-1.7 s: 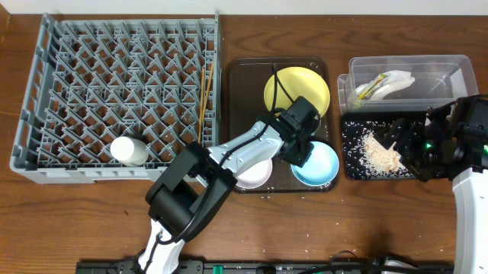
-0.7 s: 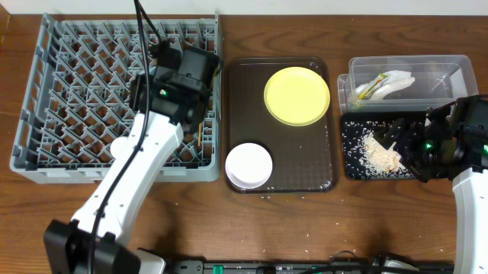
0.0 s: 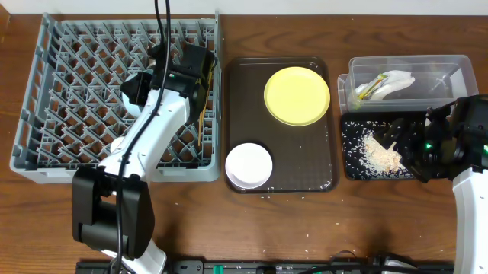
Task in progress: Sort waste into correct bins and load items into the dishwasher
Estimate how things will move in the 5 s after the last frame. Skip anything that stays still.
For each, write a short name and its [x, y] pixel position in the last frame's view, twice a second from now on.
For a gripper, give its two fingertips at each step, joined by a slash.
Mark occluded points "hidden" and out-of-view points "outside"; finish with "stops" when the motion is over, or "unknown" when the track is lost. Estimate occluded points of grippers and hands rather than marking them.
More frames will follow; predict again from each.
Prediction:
light blue bowl: [138, 94] [140, 92] [143, 90] [144, 89] [145, 89] [156, 93] [151, 87] [149, 82] [156, 86] [164, 90] [167, 94]
robot's left gripper: [124, 87]/[125, 87] [125, 84]/[126, 85] [127, 82]/[128, 82] [133, 84]/[134, 84] [132, 82]/[133, 82] [145, 81]/[149, 83] [142, 80]/[142, 80] [131, 76]/[132, 76] [138, 82]/[140, 83] [152, 85]/[160, 91] [163, 88]/[177, 97]

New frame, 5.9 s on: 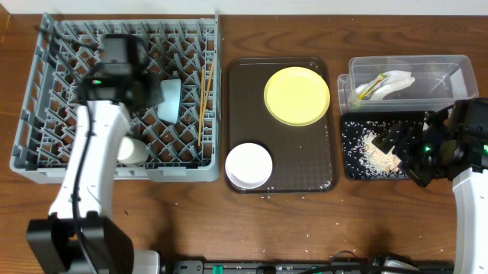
light blue bowl: [169, 100] [176, 102] [181, 103] [183, 104] stops
pale pink bowl: [249, 165] [249, 165] [249, 165] [249, 165] [249, 165] [249, 165] [249, 165] [249, 165] [259, 166] [283, 164] [282, 164]
robot's left gripper: [143, 90]/[145, 90] [160, 95]/[161, 95] [183, 95]/[184, 95] [192, 99]/[193, 99] [171, 89]/[173, 89] [185, 98]/[187, 98] [191, 93]/[198, 93] [250, 142]/[251, 143] [286, 168]/[288, 168] [282, 160]/[295, 165] [255, 156]/[270, 160]

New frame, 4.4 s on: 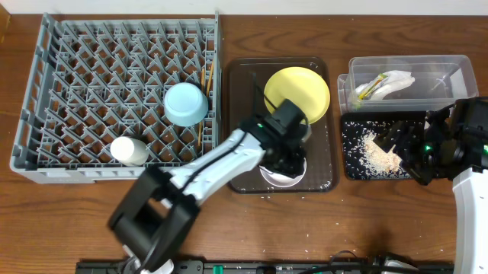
pale pink bowl: [283, 164] [283, 164] [277, 164] [222, 144] [153, 117] [85, 91] [93, 92] [95, 88] [100, 88] [104, 88] [109, 88]
robot's left gripper: [295, 166]/[303, 169] [255, 153]/[272, 157] [261, 161]/[262, 161] [167, 101]/[169, 101] [73, 94]/[74, 94] [71, 93]/[72, 93] [79, 90]/[80, 90] [82, 86]/[84, 86] [86, 86]/[87, 86] [84, 83]/[86, 83] [94, 82]/[95, 83]

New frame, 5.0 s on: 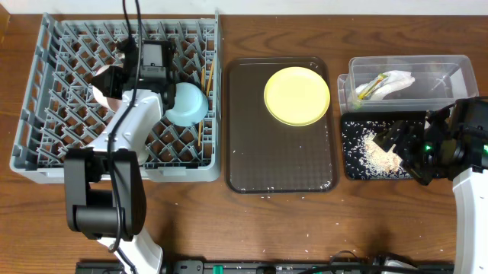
pale pink bowl: [109, 88] [109, 90] [111, 91] [107, 90] [105, 90] [115, 93] [125, 95] [133, 97] [137, 97] stops
robot's left gripper: [94, 82]/[95, 83] [87, 84]/[88, 84] [96, 85]/[97, 85] [88, 86]/[89, 86] [91, 85]/[92, 85] [102, 83]/[106, 84] [115, 82]/[129, 88] [143, 74]/[145, 74] [116, 90]/[118, 90] [143, 97]/[144, 97] [120, 88]/[123, 87]

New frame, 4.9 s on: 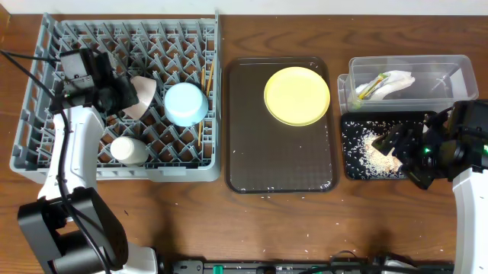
yellow plate: [297, 96] [297, 96] [297, 96] [297, 96] [294, 97] [281, 105] [277, 106] [286, 98] [239, 103] [201, 107] hidden
robot's left gripper: [125, 90]/[127, 89] [120, 91]/[123, 90] [146, 96]/[148, 96] [139, 93]/[149, 91] [192, 118]/[217, 124] [210, 134]/[234, 143] [210, 134]/[234, 143] [210, 115]/[242, 124] [241, 116]/[244, 116] [146, 99]/[152, 99] [87, 80]/[92, 81]
robot's right gripper: [374, 143]/[399, 167] [374, 143]/[399, 167] [374, 143]/[399, 166] [375, 143]/[398, 165] [309, 130]/[328, 137] [298, 114]/[308, 123] [298, 131]/[298, 131] [320, 107]/[320, 107] [290, 117]/[290, 117] [302, 125]/[321, 125] [305, 128]/[326, 128]

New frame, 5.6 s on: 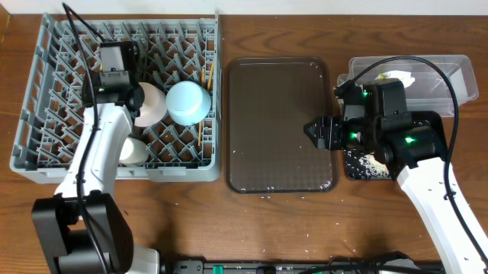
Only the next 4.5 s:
robot's left gripper: [94, 85]/[98, 86] [93, 87]/[104, 89] [95, 81]/[130, 88] [115, 75]/[149, 80] [141, 111]/[186, 115] [135, 119]/[183, 122] stops
robot's right gripper: [306, 128]/[328, 128] [306, 128]/[329, 128] [307, 128]/[329, 128] [308, 131]/[331, 131] [319, 111]/[358, 108] [329, 128]/[369, 123] [346, 125]/[389, 122] [373, 153]/[419, 154] [369, 150]/[413, 150] [362, 155]/[403, 156]

